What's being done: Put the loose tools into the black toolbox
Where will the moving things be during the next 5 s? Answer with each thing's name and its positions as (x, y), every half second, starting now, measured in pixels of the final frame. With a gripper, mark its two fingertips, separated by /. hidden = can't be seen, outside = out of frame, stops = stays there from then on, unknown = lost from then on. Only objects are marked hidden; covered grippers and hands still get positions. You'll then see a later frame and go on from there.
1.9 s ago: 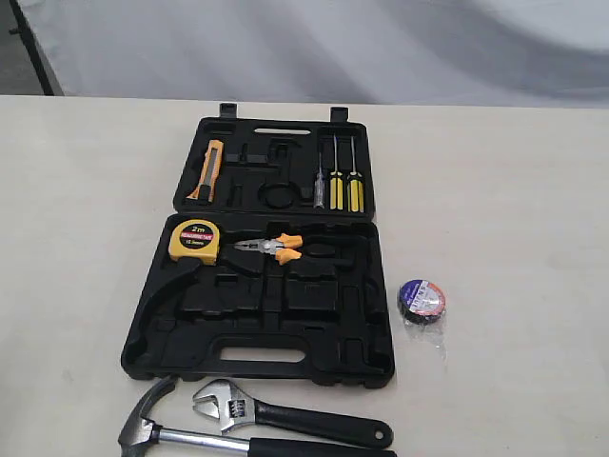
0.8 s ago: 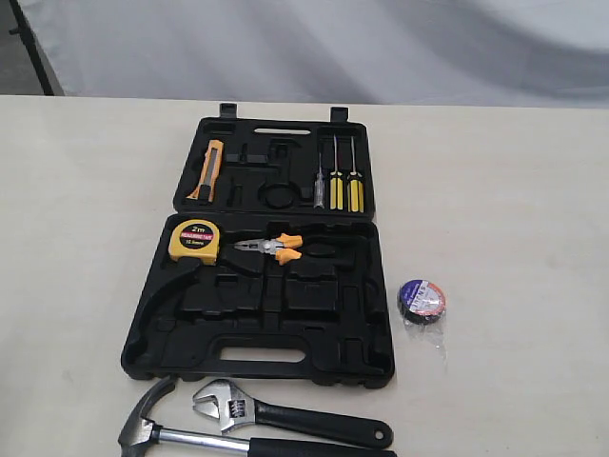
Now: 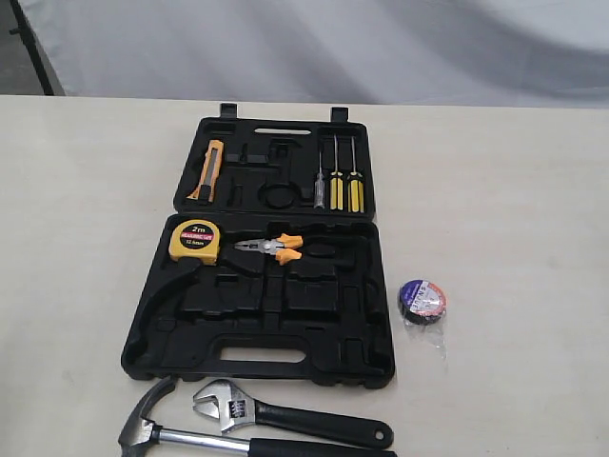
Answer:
claw hammer with black handle: (253, 445) (253, 445) (253, 445) (253, 447) (230, 405) (223, 324) (265, 311) (257, 311) (257, 312) (257, 318) (257, 321)
robot's right gripper: outside (337, 357)/(337, 356) outside/(184, 425) (179, 453)/(188, 403) (173, 427)/(177, 406) (170, 269)/(175, 251) (212, 302)/(214, 286) (200, 298)/(202, 282) (189, 299)/(197, 255) (194, 279)/(194, 278) (186, 266)/(186, 265)

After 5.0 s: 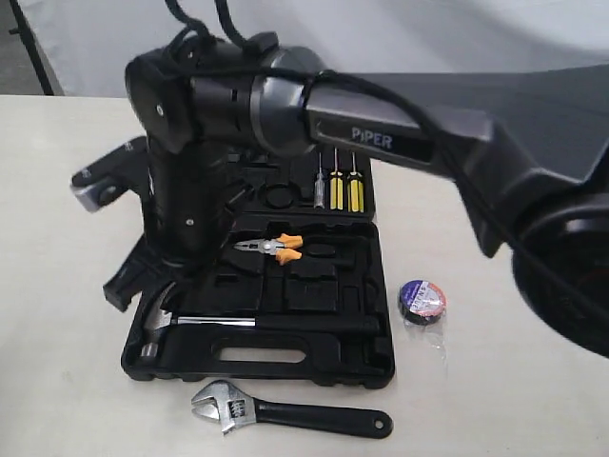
adjustable wrench with black handle: (290, 413) (290, 413) (290, 413) (290, 413) (290, 413) (290, 415) (290, 424) (286, 432) (286, 432) (286, 432) (266, 430)
robot's right gripper: (186, 266)/(186, 265) (241, 310)/(242, 310) (245, 450)/(266, 394) (267, 445)/(284, 387) (282, 418)/(305, 370) (279, 418)/(304, 365) (284, 419)/(292, 390) (282, 425)/(289, 395) (243, 420)/(259, 368) (254, 423)/(263, 393) (215, 332)/(215, 332)

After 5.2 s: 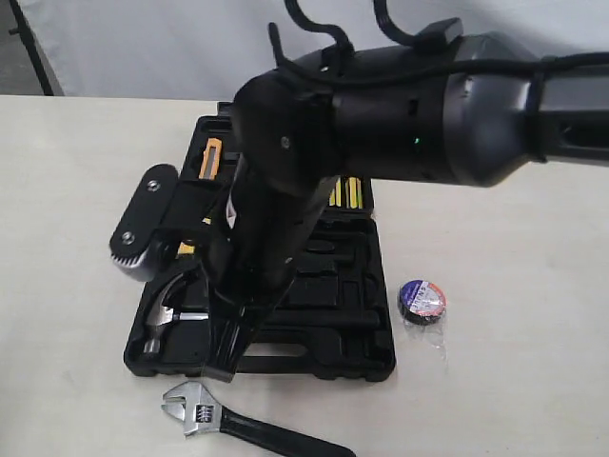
adjustable wrench with black handle: (258, 429) (258, 429) (258, 429) (252, 428) (262, 379) (288, 297) (289, 281) (286, 279) stops
robot's right gripper: (230, 297)/(230, 297) (218, 424)/(240, 373) (226, 426)/(244, 383) (225, 433)/(233, 403) (225, 385)/(233, 356) (270, 253)/(279, 233) (265, 267)/(269, 247) (261, 262)/(266, 243) (248, 269)/(261, 239) (259, 245)/(259, 245) (314, 215)/(314, 215)

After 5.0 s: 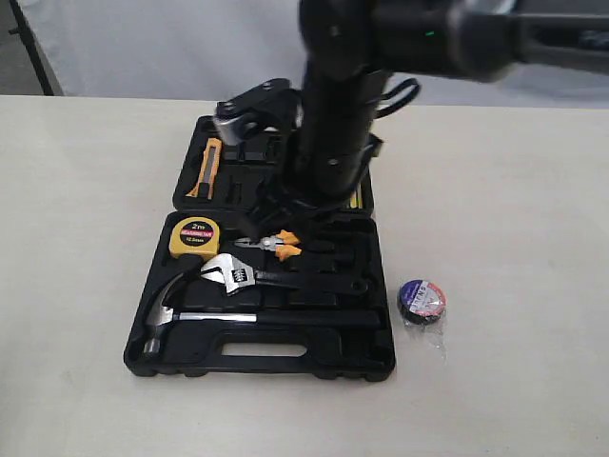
wrapped roll of electrical tape: (422, 303) (422, 303) (422, 303) (423, 299) (428, 273) (421, 244) (333, 198) (285, 181) (275, 186) stops
robot's right gripper: (294, 216)/(294, 216) (423, 259)/(466, 250) (406, 268)/(455, 259) (397, 273)/(455, 264) (401, 286)/(455, 277) (403, 216)/(447, 205) (289, 169)/(329, 163) (263, 161)/(300, 156) (252, 175)/(289, 173) (253, 176)/(292, 174) (251, 159)/(302, 155)

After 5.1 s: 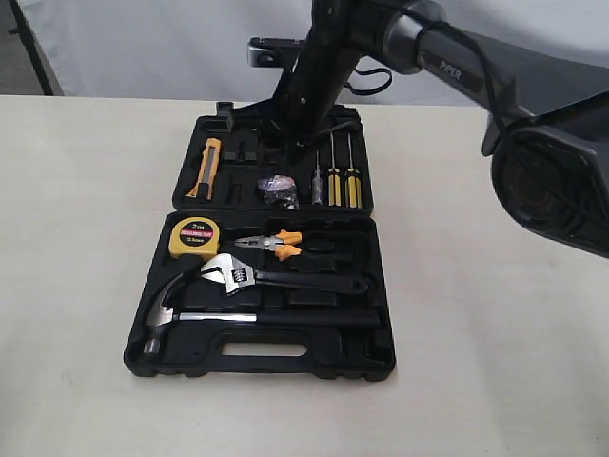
robot's right gripper: (258, 139)/(290, 137) (269, 165)/(270, 165) (284, 115)/(284, 115) (524, 191)/(524, 191) outside outside outside outside outside stops

